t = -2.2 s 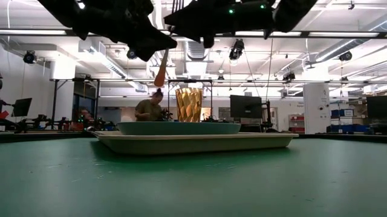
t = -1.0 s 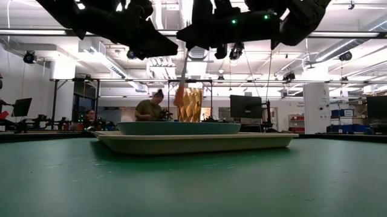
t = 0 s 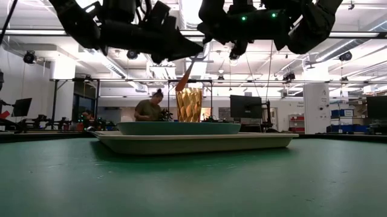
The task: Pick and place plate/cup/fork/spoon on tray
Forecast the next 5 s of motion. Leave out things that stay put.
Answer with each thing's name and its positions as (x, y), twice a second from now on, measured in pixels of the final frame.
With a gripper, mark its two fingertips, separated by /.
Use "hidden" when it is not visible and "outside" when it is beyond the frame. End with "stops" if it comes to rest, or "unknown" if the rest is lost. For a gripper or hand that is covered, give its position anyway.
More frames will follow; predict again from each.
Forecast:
fork with orange handle: (195, 57) (194, 60) (180, 69) (137, 91) (130, 114) (127, 126) (128, 130) hidden hidden hidden hidden
robot's left gripper: (197, 51)/(200, 48) (197, 53)/(197, 53) (185, 65)/(185, 65) (148, 87)/(148, 87) (134, 113)/(134, 113) (137, 127)/(137, 127) (138, 131)/(138, 131) (136, 132)/(138, 131) (136, 131)/(138, 131) (124, 135)/(125, 137) (122, 133)/(123, 134)
robot's right gripper: (198, 29)/(198, 29) (199, 33)/(200, 34) (205, 37)/(214, 42) (236, 34)/(244, 38) (247, 35)/(254, 39) (248, 39)/(254, 42) (249, 41)/(255, 44) stops

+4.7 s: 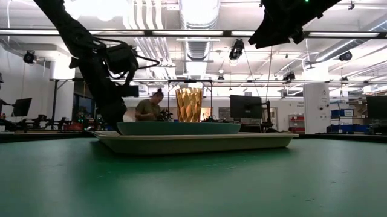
robot's left gripper: (124, 133)/(124, 134) (123, 134)/(124, 135) (123, 137)/(123, 137) (124, 132)/(124, 132) (128, 131)/(128, 131) (127, 133)/(130, 133) (125, 134)/(126, 135) (130, 133)/(133, 133) (128, 140)/(129, 141) (132, 137)/(132, 137) (130, 134)/(132, 136)

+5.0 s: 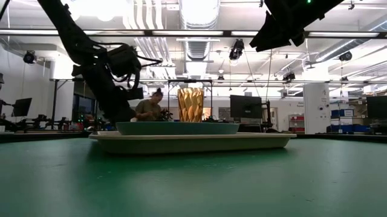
robot's left gripper: (130, 134)/(132, 136) (137, 119)/(138, 120) (141, 128)/(141, 128) (144, 134)/(144, 134) (148, 118)/(149, 118) (139, 82)/(139, 82) (115, 73)/(115, 73) (112, 69)/(111, 69) (113, 75)/(113, 75) (113, 86)/(113, 86) (113, 99)/(112, 99)
robot's right gripper: (251, 45)/(256, 49) (251, 46)/(257, 49) (253, 49)/(258, 52) (253, 49)/(258, 52) (252, 50)/(256, 52) (275, 41)/(273, 45) (296, 37)/(293, 41) (309, 28)/(303, 30) stops

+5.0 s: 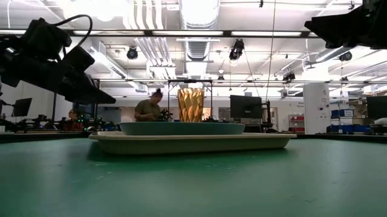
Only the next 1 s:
robot's left gripper: (113, 99)/(112, 99) (110, 112)/(110, 112) (107, 122)/(107, 122)

